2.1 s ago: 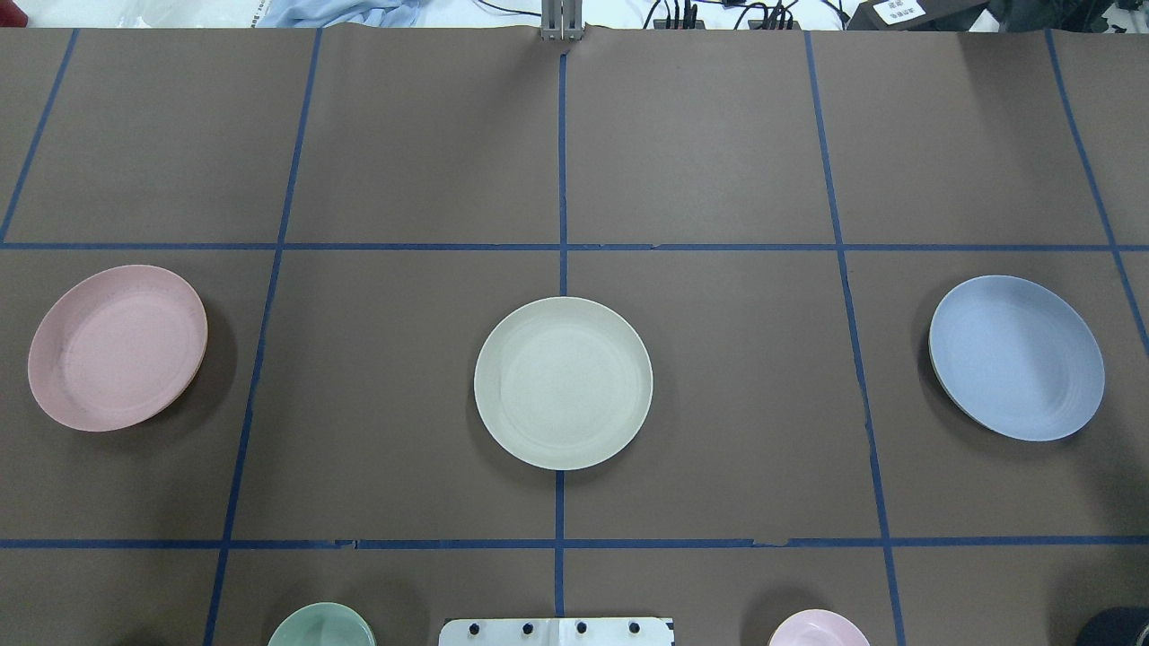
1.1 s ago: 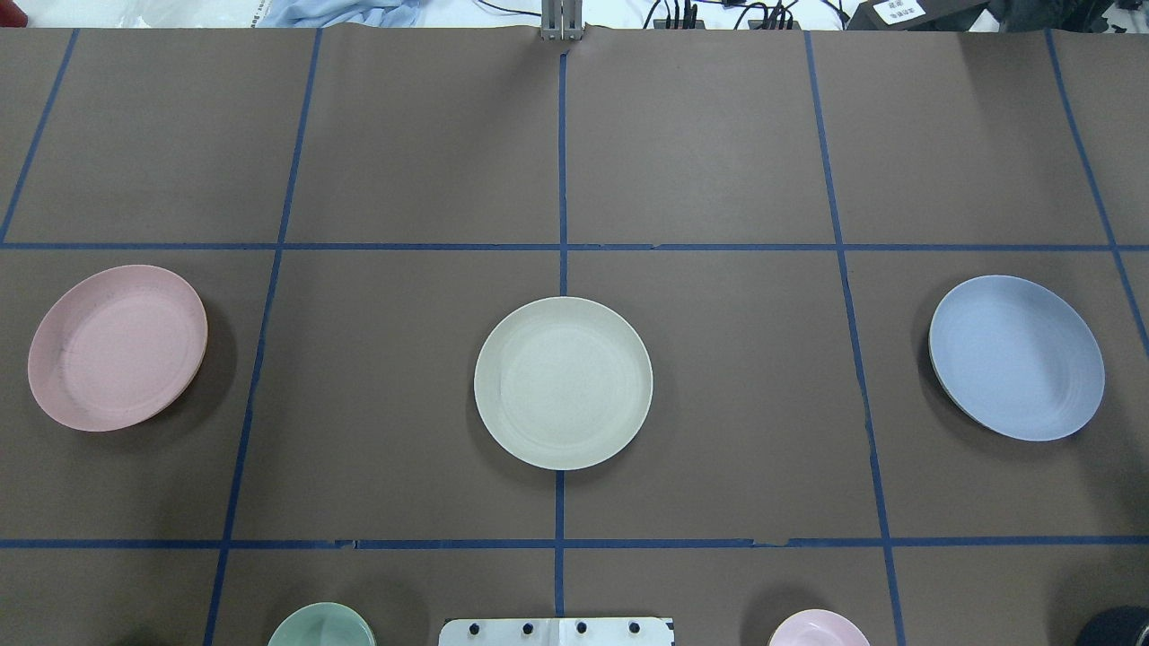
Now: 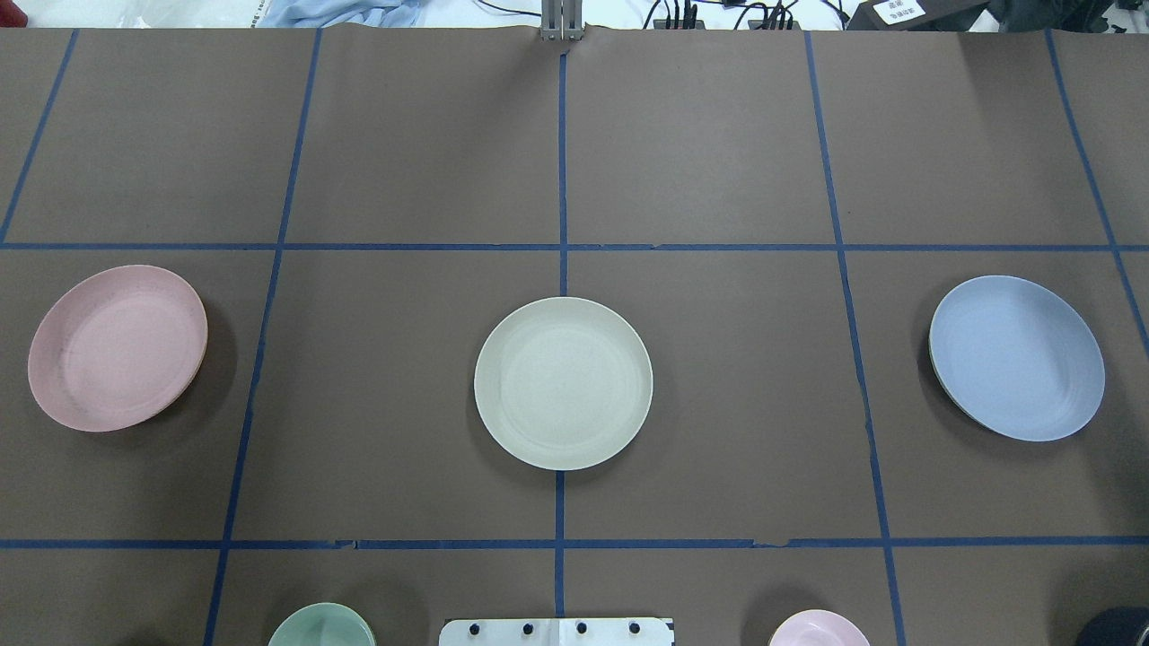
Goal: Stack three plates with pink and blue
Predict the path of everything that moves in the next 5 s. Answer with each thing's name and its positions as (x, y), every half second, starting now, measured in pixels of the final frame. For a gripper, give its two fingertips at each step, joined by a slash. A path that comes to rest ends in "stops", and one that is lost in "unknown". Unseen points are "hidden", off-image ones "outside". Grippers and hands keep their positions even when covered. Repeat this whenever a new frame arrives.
pink plate: (117, 348) (117, 348) (117, 348) (117, 348) (117, 348) (122, 355) (175, 332) (282, 311) (452, 333) (513, 358) (562, 373)
robot's left gripper: outside outside outside/(36, 326) (7, 317)/(52, 336) (33, 323)/(72, 339) (57, 331)/(77, 340) (86, 323)/(90, 324) (189, 292)/(192, 292) (384, 339)/(387, 338) (458, 374)/(462, 373) (473, 371)/(476, 371)

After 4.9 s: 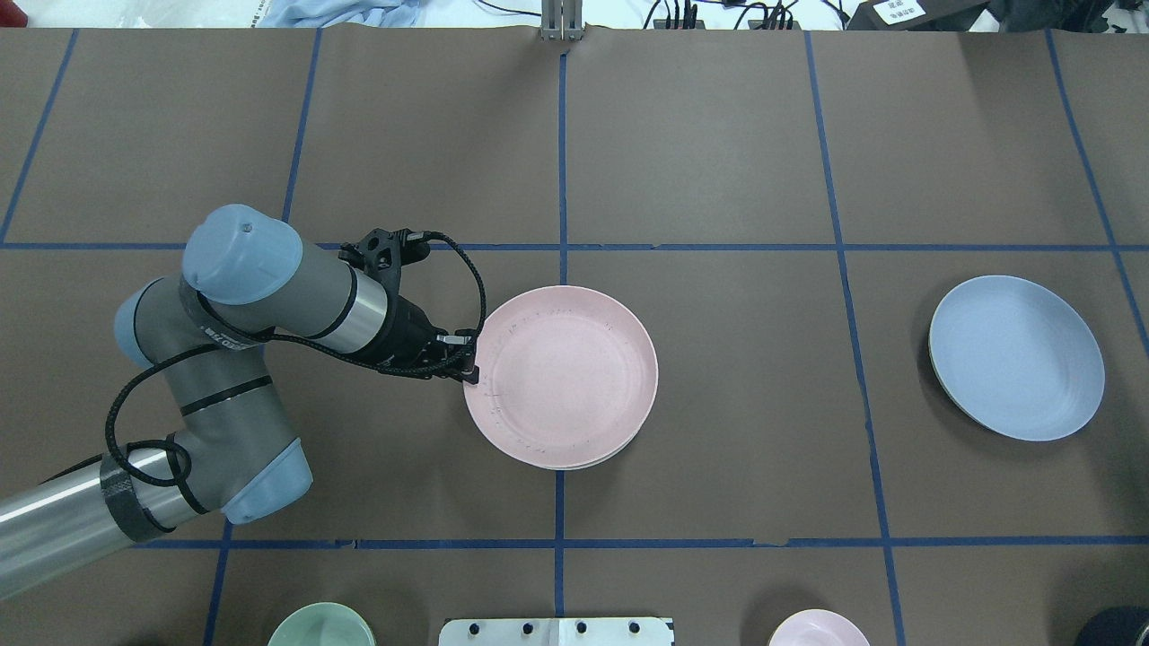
blue plate: (1016, 357) (1016, 357) (1016, 357) (1016, 357) (1016, 357) (1016, 357) (1007, 344) (973, 339) (861, 303) (662, 356) (562, 395)
robot's left gripper: (470, 374)/(474, 373) (480, 364)/(486, 363) (440, 355)/(492, 345) (404, 329)/(453, 319) (398, 326)/(448, 317) (398, 327)/(448, 318) (398, 327)/(448, 318) (397, 323)/(447, 314) (360, 318)/(408, 317) (306, 303)/(352, 309) (297, 300)/(343, 306)
robot's right gripper: outside outside outside (1124, 332)/outside (1075, 324)/(1123, 320) (1061, 329)/(1105, 325) (1061, 331)/(1075, 330) (1044, 318)/(1048, 318) (946, 297)/(948, 298) (739, 368)/(743, 369) (648, 409)/(651, 410)

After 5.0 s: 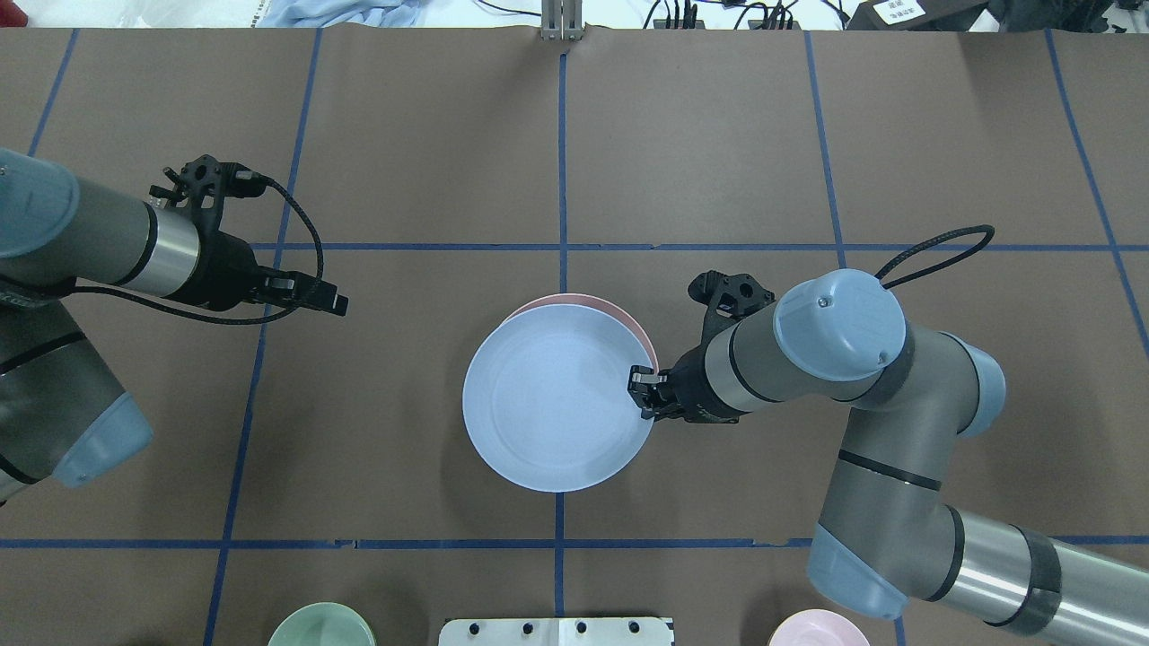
robot's left gripper: (296, 300)/(343, 306) (296, 301)/(342, 307) (296, 302)/(342, 308) (294, 303)/(341, 309) (259, 297)/(305, 307) (98, 274)/(151, 300) outside outside outside outside outside
robot's right gripper: (647, 409)/(650, 410) (640, 396)/(643, 397) (644, 389)/(647, 390) (642, 382)/(666, 390) (707, 336)/(768, 358) (888, 305)/(952, 310) (1076, 289)/(1144, 276) outside outside stops

